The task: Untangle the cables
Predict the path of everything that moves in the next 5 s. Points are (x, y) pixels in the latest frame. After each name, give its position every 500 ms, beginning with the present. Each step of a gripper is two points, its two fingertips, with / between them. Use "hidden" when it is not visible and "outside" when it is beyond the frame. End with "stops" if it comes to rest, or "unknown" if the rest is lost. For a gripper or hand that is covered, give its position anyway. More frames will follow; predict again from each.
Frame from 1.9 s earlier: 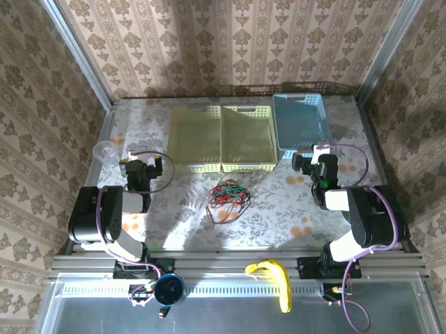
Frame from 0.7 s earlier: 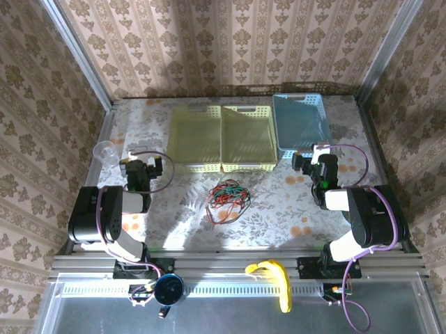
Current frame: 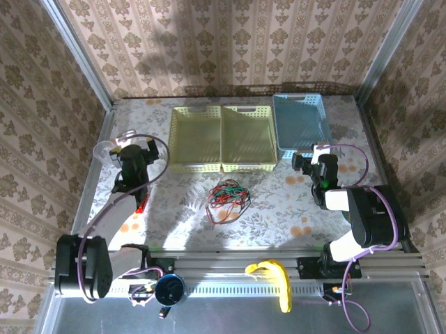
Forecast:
black cable: (233, 205) (233, 205) (233, 205) (233, 205) (234, 205) (236, 206) (237, 206) (237, 206) (241, 204) (260, 193) (301, 179)
robot's left gripper: (121, 148)/(147, 140) (190, 170)/(213, 178) (211, 184)/(229, 197) (218, 186)/(229, 195) (220, 189)/(230, 197) (221, 189)/(232, 198) (221, 190)/(232, 199) (222, 190)/(232, 199) (222, 191)/(232, 199) (221, 189)/(233, 200) (218, 188)/(232, 197)
robot's right gripper: (299, 153)/(323, 154) (299, 135)/(321, 139) (245, 212)/(258, 207) (239, 213)/(248, 209) (244, 208)/(254, 205) (253, 199)/(263, 199) (259, 193)/(269, 194) (254, 202)/(264, 203) (249, 204)/(257, 203) (274, 193)/(275, 193) (340, 174)/(341, 175)

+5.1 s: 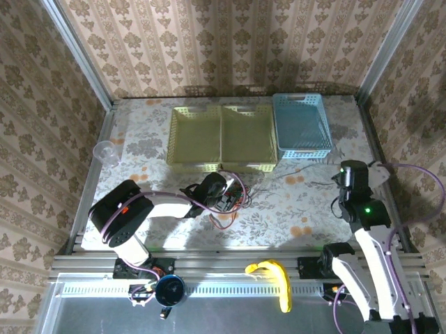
black cable: (310, 175) (345, 136) (312, 106) (300, 119) (293, 127) stops
black cable: (236, 197) (236, 197) (236, 197) (236, 197) (236, 197) (236, 197) (236, 197) (236, 197) (236, 197) (237, 196) (269, 186)
robot's left gripper: (218, 187)/(232, 197) (217, 187)/(234, 199) (218, 185)/(235, 199) (217, 185)/(235, 198) (218, 182)/(236, 195) (212, 176)/(232, 189) (205, 179)/(225, 191) (210, 183)/(228, 195) (216, 186)/(229, 196) stops
robot's right gripper: (352, 175)/(352, 176) (376, 134)/(376, 134) (339, 87)/(339, 88) (304, 127)/(312, 133) (285, 140)/(297, 146) (250, 190)/(264, 188) (244, 195)/(258, 192) (247, 201)/(257, 199) (251, 203)/(258, 202) (249, 204)/(255, 204) (282, 181)/(282, 181)

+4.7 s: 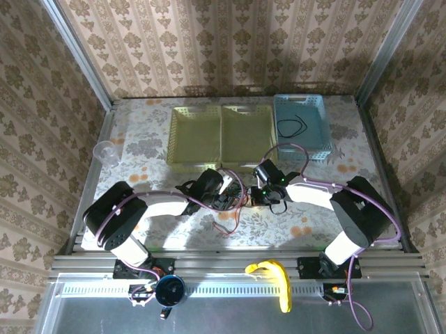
black cable: (238, 196) (289, 179) (330, 161) (323, 140) (305, 125) (299, 134) stops
black cable: (232, 193) (233, 192) (234, 191) (234, 191) (234, 191) (234, 191) (234, 191) (234, 191) (234, 189) (235, 188) (240, 189)
robot's left gripper: (218, 188)/(230, 198) (218, 186)/(232, 196) (217, 186)/(231, 196) (217, 186)/(233, 197) (217, 186)/(233, 198) (217, 181)/(235, 194) (214, 179)/(232, 191) (215, 187)/(229, 196) (216, 187)/(229, 196) stops
robot's right gripper: (254, 200)/(254, 200) (307, 180)/(308, 180) (354, 177)/(354, 178) (366, 120)/(367, 121) (323, 118)/(323, 118) (307, 132)/(320, 140) (248, 192)/(260, 191) (247, 205)/(255, 204) (245, 202)/(252, 202) (246, 199)/(250, 198) (257, 194)/(259, 194)

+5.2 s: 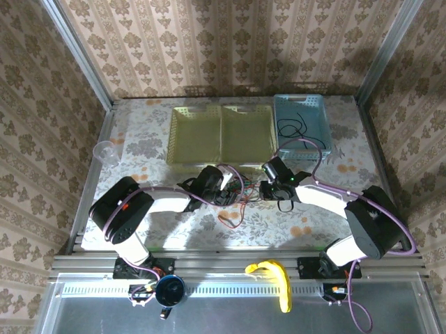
black cable: (242, 189) (243, 190) (247, 191) (267, 191) (298, 190) (318, 181) (333, 185) (347, 130) (342, 87) (311, 125) (302, 135)
red cable: (240, 192) (240, 192) (241, 192) (243, 193) (247, 194) (251, 194) (245, 192) (244, 192) (248, 194) (250, 195) (252, 197)
red cable: (233, 206) (234, 206) (235, 206) (239, 207) (246, 208) (251, 208) (242, 205) (238, 206) (240, 209) stops
green cable bundle: (240, 186) (240, 186) (241, 186) (244, 186) (249, 187) (251, 186) (237, 183) (232, 184) (236, 187) (238, 187) (240, 189)
robot's left gripper: (221, 186)/(233, 194) (222, 186)/(235, 195) (223, 186)/(235, 195) (223, 186)/(236, 196) (223, 186)/(236, 196) (226, 188)/(235, 195) (212, 187)/(212, 188) (214, 191)/(214, 191) (218, 191)/(219, 191) stops
robot's right gripper: (263, 192)/(269, 192) (262, 194)/(270, 194) (268, 200)/(270, 200) (308, 195)/(308, 195) (355, 192)/(356, 192) (386, 174)/(386, 174) (401, 169)/(402, 170) (382, 120)/(383, 120) (369, 42)/(370, 42) (318, 105)/(319, 105) (306, 132)/(317, 135)

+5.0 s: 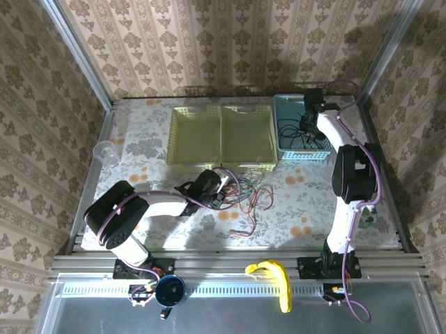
red cable: (252, 197) (253, 198) (259, 196) (264, 194) (269, 193) (274, 191) (294, 175) (310, 147) (311, 123) (302, 113) (277, 127)
red cable: (242, 211) (242, 212) (248, 211) (254, 209) (256, 209) (246, 211) (242, 210) stops
green cable bundle: (240, 189) (240, 191) (240, 188) (239, 185) (237, 184) (233, 186) (229, 186) (228, 186) (229, 186) (230, 187) (233, 188)
robot's left gripper: (221, 192)/(222, 192) (221, 193)/(222, 194) (222, 195)/(223, 195) (222, 194)/(223, 195) (213, 190)/(214, 190) (211, 190)/(211, 190) (207, 191)/(207, 191) (205, 191)/(206, 191) (207, 190)/(207, 191) (213, 191)/(213, 192) (214, 192)/(214, 192)
robot's right gripper: (306, 132)/(316, 135) (302, 141)/(317, 145) (255, 193)/(269, 193) (265, 194)/(266, 194) (309, 197)/(310, 198) (334, 193)/(334, 193) (383, 168)/(384, 169) (384, 124)/(384, 125) (380, 55)/(381, 56) (317, 38)/(317, 38) (281, 77)/(282, 78)

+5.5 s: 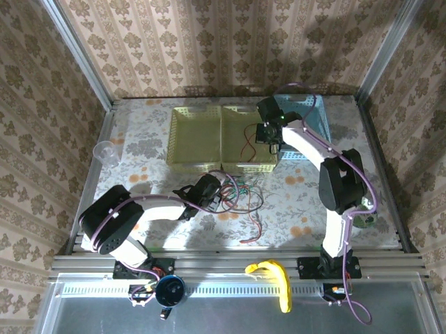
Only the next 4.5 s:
red cable: (243, 212) (247, 210) (251, 209) (255, 207) (261, 205) (267, 203) (273, 202) (269, 203) (257, 206) (246, 208)
green cable bundle: (235, 189) (236, 189) (237, 188) (238, 188) (240, 190) (242, 191) (244, 193) (243, 183) (239, 179) (230, 179)
robot's left gripper: (214, 193)/(215, 193) (215, 193)/(215, 194) (215, 193)/(215, 193) (215, 193)/(215, 193) (221, 188)/(221, 188) (225, 185)/(226, 185) (226, 194)/(226, 195) (227, 184)/(227, 184) (220, 182)/(220, 183) (207, 186)/(207, 186)
robot's right gripper: (266, 138)/(267, 138) (260, 140)/(274, 141) (248, 203)/(259, 199) (261, 192)/(261, 192) (309, 172)/(309, 173) (324, 173)/(324, 173) (299, 188)/(300, 188) (295, 187)/(305, 192) (263, 200)/(274, 199) (260, 196)/(271, 195)

